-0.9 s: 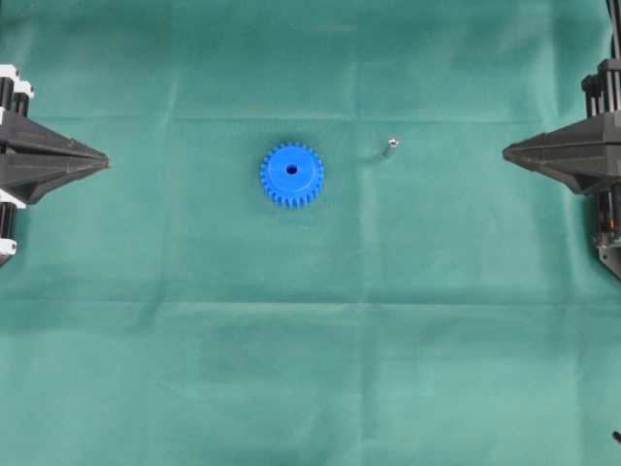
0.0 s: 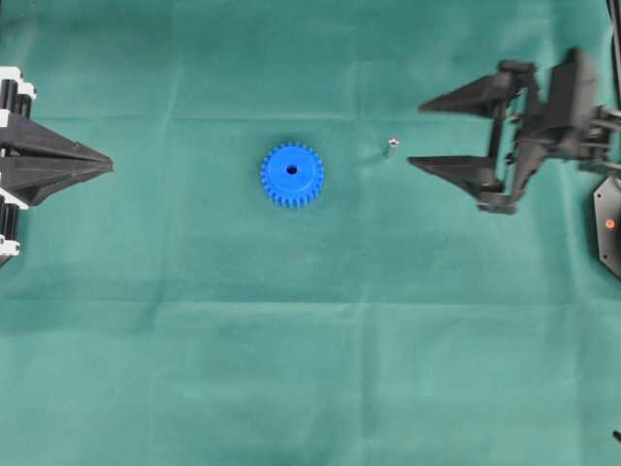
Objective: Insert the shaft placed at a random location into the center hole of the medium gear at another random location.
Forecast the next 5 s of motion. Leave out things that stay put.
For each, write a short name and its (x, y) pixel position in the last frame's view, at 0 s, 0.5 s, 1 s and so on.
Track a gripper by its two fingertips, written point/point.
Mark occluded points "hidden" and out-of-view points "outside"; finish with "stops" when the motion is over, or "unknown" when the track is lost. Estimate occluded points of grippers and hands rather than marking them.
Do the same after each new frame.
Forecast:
small metal shaft: (391, 148) (391, 148) (391, 148) (390, 147) (391, 137) (379, 134) (358, 140) (306, 151) (293, 156) (292, 160) (291, 163)
right gripper: (419, 108)/(408, 160) (394, 120)/(383, 164) (391, 130)/(383, 157) (388, 136)/(383, 151) (387, 129)/(384, 140) (374, 125)/(372, 137) (353, 130)/(350, 143) (301, 142)/(299, 154) (288, 148)/(286, 160) (286, 151)/(284, 164) (285, 155)/(283, 167)

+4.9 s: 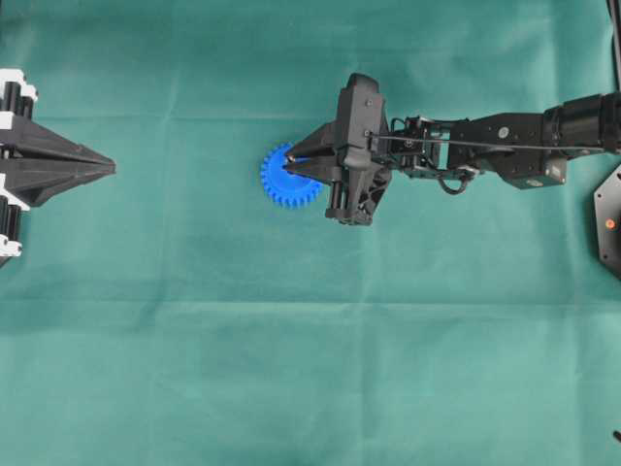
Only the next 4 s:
right gripper: (285, 154)/(282, 167) (286, 157)/(284, 169) (287, 160)/(285, 172) (286, 160)/(284, 172) (288, 142)/(280, 186) (297, 130)/(289, 180) (333, 121)/(325, 173) (397, 115)/(390, 170) (432, 113)/(425, 169)

